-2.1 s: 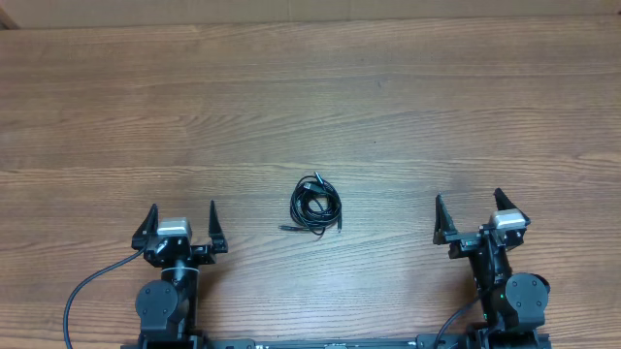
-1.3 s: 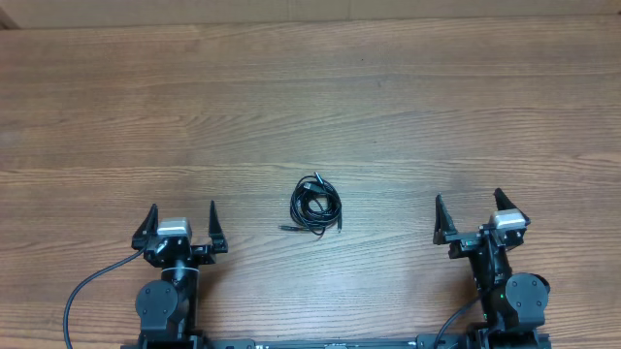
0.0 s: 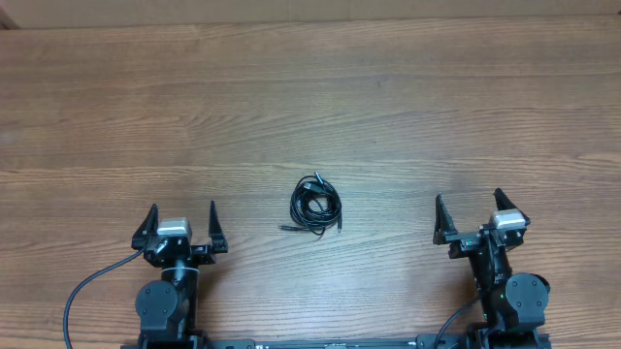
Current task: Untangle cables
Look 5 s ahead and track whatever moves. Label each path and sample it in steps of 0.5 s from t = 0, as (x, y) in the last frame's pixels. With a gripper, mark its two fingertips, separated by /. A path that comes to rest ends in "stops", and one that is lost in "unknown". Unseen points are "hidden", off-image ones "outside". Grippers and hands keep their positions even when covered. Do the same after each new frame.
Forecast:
robot's left gripper: (157, 206)/(210, 202) (161, 206)/(213, 203) (193, 192)/(230, 200) (167, 197)/(221, 210) (186, 207)/(238, 215) (249, 232)/(278, 259) (228, 236)/(265, 243) (225, 233)/(264, 227) (222, 232)/(268, 220) (220, 226)/(267, 208) (223, 206)/(269, 190)

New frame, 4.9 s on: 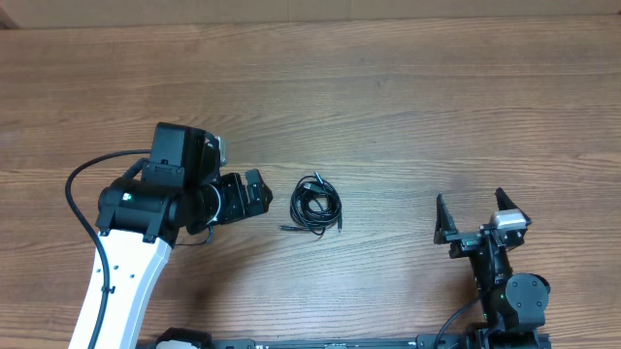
robot's left gripper: (222, 210)/(268, 194) (226, 198)/(271, 182) (227, 196)/(272, 180) (228, 188)/(272, 173) (228, 188)/(272, 172) (228, 188)/(272, 173) (251, 211)/(293, 195) (274, 218)/(313, 204) (289, 209)/(308, 204) (290, 207)/(305, 204) (295, 203)/(298, 202)
robot's right gripper: (442, 197)/(495, 190) (409, 223)/(453, 188) (438, 223)/(494, 187) (412, 210)/(453, 170) (405, 193)/(432, 165) (413, 165)/(449, 180) (369, 169)/(402, 185) (363, 170)/(396, 184) stops

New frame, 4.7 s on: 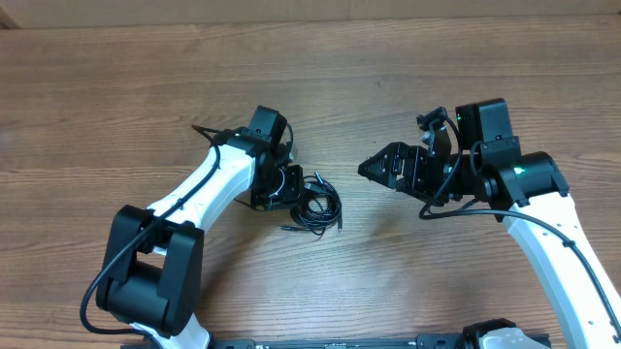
short black cable: (316, 200) (316, 197) (328, 171) (347, 129) (366, 87) (374, 90) (381, 93) (388, 100) (391, 115) (401, 135) (401, 140)
long coiled black cable: (315, 207) (315, 206) (321, 200) (331, 191) (342, 181) (354, 182) (366, 182) (366, 195) (352, 223) stops
robot's left gripper: (292, 204)/(302, 202) (297, 202)/(298, 202) (320, 160)/(320, 160) (353, 106)/(353, 106) (372, 47)/(372, 47) outside outside (357, 29)/(376, 23) (305, 70)/(355, 62) (265, 100)/(321, 97) (256, 123)/(312, 126)
robot's right gripper: (363, 170)/(396, 184) (363, 171)/(396, 185) (364, 170)/(397, 184) (366, 168)/(400, 182) (361, 168)/(396, 177) (346, 155)/(382, 156) (362, 136)/(371, 137) (362, 113)/(362, 113) (387, 86)/(387, 86) (393, 73)/(393, 73) (399, 69)/(399, 69)

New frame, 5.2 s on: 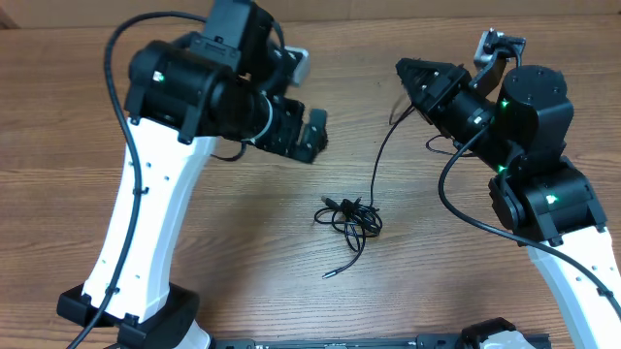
short black cable: (396, 138) (403, 139) (409, 140) (421, 139) (428, 130) (431, 125) (434, 120) (454, 113) (448, 109) (455, 113) (434, 111)
long coiled black cable: (350, 226) (352, 225) (353, 224) (357, 221) (370, 210) (374, 205) (378, 201) (383, 199) (383, 198) (383, 198) (380, 206)
robot's left gripper: (271, 132)/(325, 145) (279, 127)/(333, 146) (285, 144)/(336, 166) (289, 138)/(340, 157) (336, 150)/(373, 181) (386, 132)/(409, 172) (400, 118)/(421, 148) (399, 83)/(423, 117) (414, 92)/(442, 118) (418, 90)/(436, 126) (446, 110)/(447, 114)
robot's right gripper: (403, 66)/(403, 66) (407, 64)/(407, 64) (413, 58)/(413, 58) (450, 56)/(450, 56) (453, 43)/(453, 44) (443, 39)/(443, 39) (442, 40)/(442, 40) (483, 25)/(483, 25) (479, 16)/(479, 16) (484, 13)/(484, 13) (476, 16)/(476, 16)

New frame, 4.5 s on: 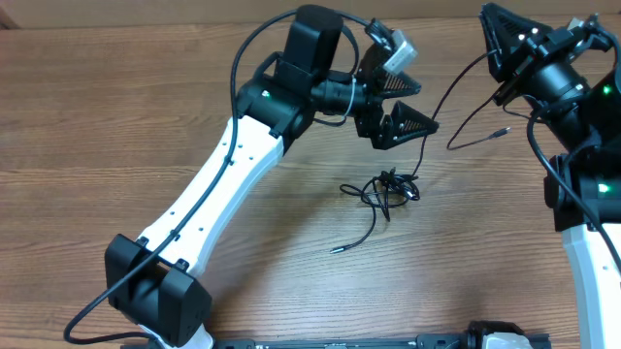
short black cable: (455, 113) (434, 111) (413, 109) (401, 110) (395, 113) (389, 116) stops
long coiled black cable: (383, 198) (380, 206) (376, 214) stops
robot's left gripper: (418, 90)/(436, 126) (446, 110)/(447, 114) (418, 96)/(418, 96) (378, 85)/(378, 85) (361, 89)/(361, 89) stops
robot's right gripper: (484, 13)/(484, 13) (476, 16)/(476, 16) (487, 48)/(486, 98) (474, 131)/(502, 173) (468, 144)/(498, 183) stops

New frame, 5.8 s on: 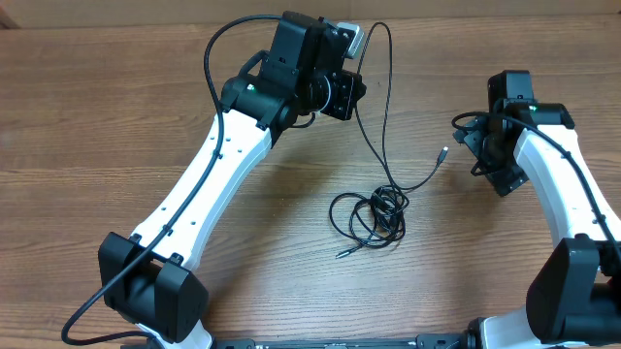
short black cable: (388, 116) (397, 114) (395, 83) (378, 79) (357, 106) (355, 121) (363, 129) (372, 136) (381, 130) (384, 124) (381, 124)
robot's left gripper: (361, 89)/(361, 89) (365, 91)/(365, 91) (408, 60)/(408, 60) (399, 30)/(399, 30) (353, 80)/(353, 80) (361, 93)/(361, 93) (368, 97)/(368, 98) (383, 113)/(383, 114) (378, 114)/(382, 117) (373, 87)/(402, 116) (388, 78)/(411, 106)
robot's right gripper: (468, 144)/(498, 182) (468, 144)/(498, 182) (449, 146)/(480, 183) (417, 145)/(454, 168) (403, 120)/(428, 145) (405, 66)/(401, 92) (400, 39)/(389, 72) (402, 33)/(393, 60) (398, 43)/(397, 45) (397, 44)/(397, 44) (385, 45)/(385, 45)

